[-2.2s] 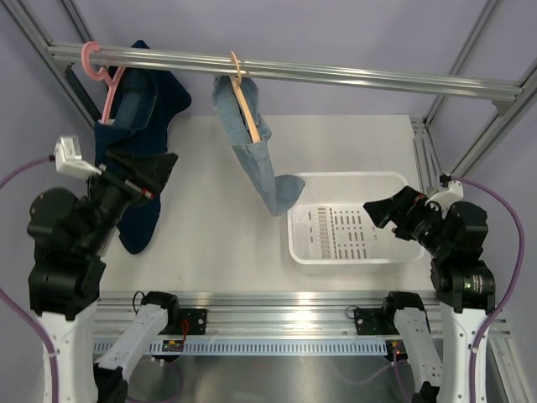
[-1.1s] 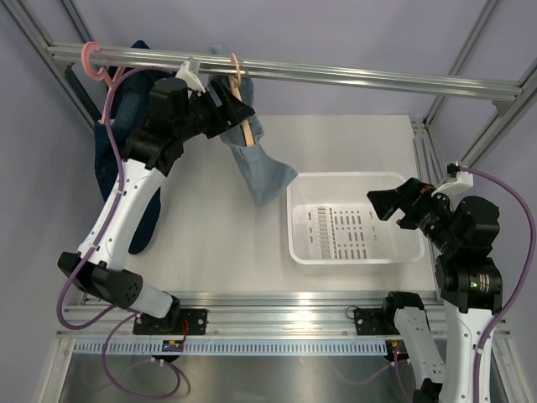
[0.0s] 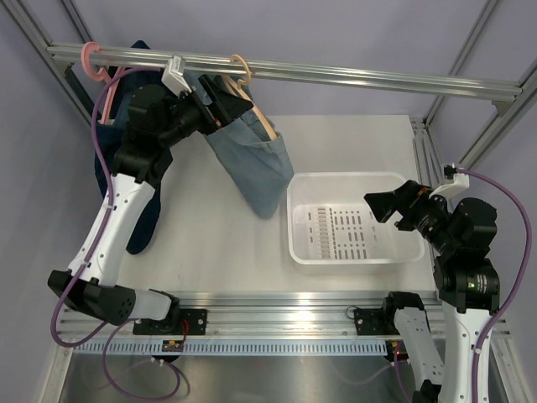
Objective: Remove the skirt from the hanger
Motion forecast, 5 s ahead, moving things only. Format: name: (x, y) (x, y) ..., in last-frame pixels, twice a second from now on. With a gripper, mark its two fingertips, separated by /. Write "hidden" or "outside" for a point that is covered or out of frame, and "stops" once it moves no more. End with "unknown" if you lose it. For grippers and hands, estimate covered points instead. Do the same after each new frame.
light blue denim skirt: (246, 146) (248, 146) (250, 149) (251, 146) (243, 134) (234, 131) (246, 146) (253, 153) (235, 160) (231, 169) (232, 183)
beige hanger: (244, 101) (244, 101) (245, 101) (245, 100) (244, 98) (242, 99) (250, 105) (251, 115) (233, 132) (223, 139) (219, 142)
robot's left gripper: (233, 113)/(251, 103) (236, 102)/(249, 94) (242, 100)/(251, 92) (247, 95)/(253, 88) (250, 92)/(251, 91) (253, 97)/(253, 97) (256, 97)/(256, 97) (261, 102)/(261, 102) (245, 125)/(245, 125) (230, 132)/(230, 132) (224, 138)/(224, 138)
robot's right gripper: (368, 195)/(391, 199) (367, 195)/(390, 200) (367, 195)/(390, 200) (367, 194)/(391, 199) (368, 193)/(391, 197) (368, 190)/(391, 193) (368, 190)/(392, 192) (368, 189)/(392, 192) (336, 203)/(356, 196) (314, 225)/(330, 206) (294, 231)/(308, 210)

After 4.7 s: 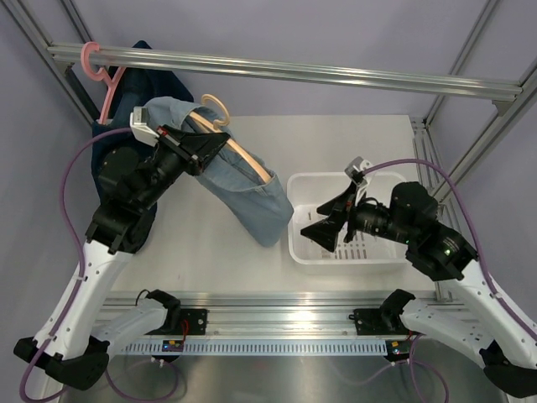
light blue denim skirt: (230, 173) (233, 186) (234, 185) (249, 195) (268, 202) (252, 175) (257, 201) (270, 191) (386, 168) (342, 186) (354, 233)
beige hanger: (220, 141) (218, 143) (218, 144) (227, 149) (241, 155) (222, 160) (199, 185) (192, 205) (203, 213) (203, 212) (205, 208)
robot's left gripper: (227, 134)/(227, 134) (223, 138)/(223, 138) (222, 138)/(222, 138) (223, 137)/(223, 137) (217, 126)/(216, 126) (208, 116)/(208, 116) (189, 184)/(189, 184) (186, 201)/(186, 201) (200, 201)/(200, 201) (199, 201)/(199, 200) (203, 195)/(203, 195)
robot's right gripper: (302, 230)/(317, 210) (286, 230)/(299, 209) (283, 227)/(284, 226) (299, 224)/(299, 224) (319, 236)/(320, 236) (294, 229)/(294, 229) (258, 193)/(258, 193) (284, 144)/(284, 144) (381, 104)/(381, 104) (362, 132)/(362, 132) (344, 198)/(367, 197)

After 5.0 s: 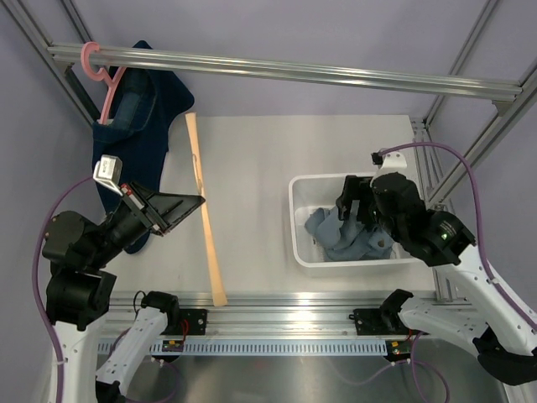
light blue denim skirt: (354, 233) (358, 231) (365, 227) stops
beige hanger: (205, 208) (215, 202) (217, 199) (217, 199) (220, 194) (227, 175) (240, 174) (232, 140) (226, 126) (231, 114) (233, 114)
robot's left gripper: (203, 195)/(203, 195) (212, 190)/(212, 189) (212, 184)/(212, 184) (212, 184)/(212, 184) (211, 183)/(209, 181) (191, 200)/(194, 187) (158, 213)/(172, 199) (160, 211)/(176, 196) (148, 207)/(166, 195) (147, 209)/(166, 197) (145, 214)/(165, 200)
robot's right gripper: (339, 201)/(370, 200) (319, 196)/(333, 192) (227, 229)/(238, 221) (214, 221)/(223, 213) (210, 224)/(210, 224) (220, 207)/(220, 207) (222, 215)/(222, 215) (222, 138)/(222, 138) (211, 127)/(211, 127) (216, 110)/(216, 110) (215, 115)/(215, 115)

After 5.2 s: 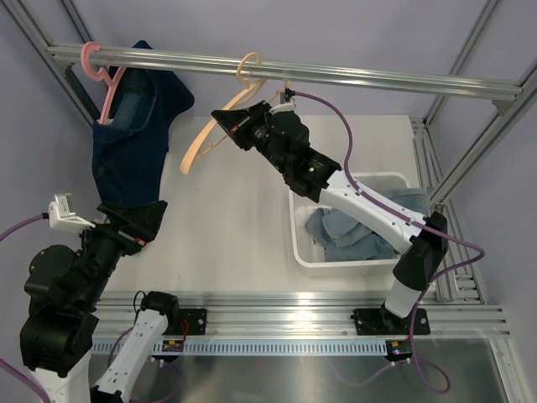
beige hanger: (234, 114) (252, 113) (252, 101) (261, 105) (255, 108) stops
dark blue denim skirt: (137, 143) (137, 143) (137, 143) (137, 143) (137, 143) (137, 143) (137, 143) (139, 140) (140, 144) (136, 159) (132, 162)
robot's left gripper: (144, 214)/(164, 200) (140, 214)/(160, 201) (139, 199)/(164, 183) (107, 146)/(140, 122) (88, 170)/(124, 151) (85, 164)/(124, 154) (78, 171)/(116, 159) (90, 156)/(125, 148) (110, 146)/(123, 143) (91, 136)/(106, 130) (83, 124)/(98, 118)
robot's right gripper: (216, 116)/(216, 116) (203, 121)/(221, 140) (215, 123)/(237, 139) (275, 162)/(295, 172) (312, 181)/(329, 185) (318, 194)/(334, 195) (323, 197)/(338, 197) (329, 200)/(344, 198) (329, 203)/(345, 201) (333, 202)/(349, 199) (332, 202)/(350, 199)

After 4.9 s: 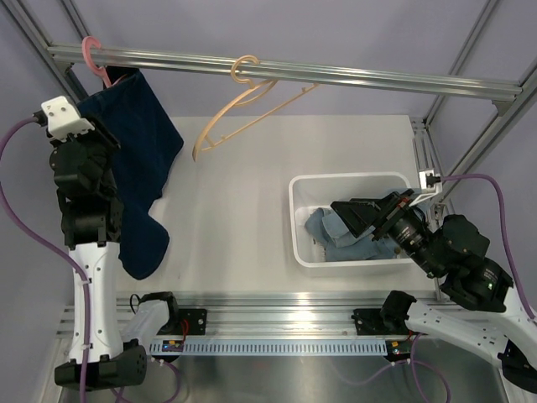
dark blue denim skirt: (131, 163) (142, 156) (146, 147) (142, 143) (142, 144) (142, 144) (142, 144) (142, 144) (142, 144) (143, 145) (156, 151)
robot's left gripper: (83, 125)/(98, 119) (107, 140)/(121, 135) (110, 144)/(132, 134) (107, 149)/(137, 134) (91, 111)/(115, 98) (87, 101)/(107, 89) (89, 91)/(108, 81) (89, 80)/(105, 71) (85, 73)/(99, 65) (94, 68)/(97, 67) (96, 67)/(97, 66)
robot's right gripper: (332, 202)/(350, 199) (336, 198)/(353, 195) (338, 199)/(355, 195) (337, 198)/(354, 194) (331, 196)/(350, 192) (328, 195)/(348, 189) (325, 193)/(345, 187) (316, 191)/(337, 185) stops

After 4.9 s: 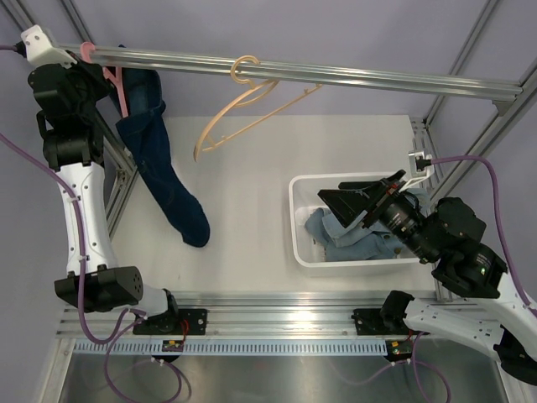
beige hanger: (254, 107) (255, 106) (254, 106) (256, 105) (274, 102) (280, 102) (281, 102) (282, 102) (273, 102) (279, 99) (255, 103)
dark blue denim skirt: (157, 149) (148, 164) (157, 207) (168, 235) (185, 248) (189, 253) (188, 256) (187, 258) (201, 242) (250, 251) (303, 228)
pink hanger: (112, 81) (109, 93) (117, 160) (136, 196) (159, 209) (168, 215) (172, 219) (173, 221) (184, 220) (243, 240) (291, 225)
robot's left gripper: (96, 66)/(96, 66) (89, 76)/(90, 75) (99, 141)/(100, 141) (108, 183)/(109, 183) (141, 189)/(142, 189) (146, 197)/(146, 197) (150, 201)/(150, 201) (152, 204)/(153, 204) (153, 208)/(160, 209) (146, 185)/(168, 195) (148, 125)/(165, 122)
robot's right gripper: (319, 190)/(339, 183) (322, 192)/(341, 185) (309, 193)/(330, 185) (285, 212)/(303, 201) (209, 219)/(223, 214) (177, 213)/(198, 216) (182, 203)/(202, 209) (177, 197)/(196, 202) (181, 199)/(184, 201) (256, 215)/(260, 217) (301, 196)/(304, 197)

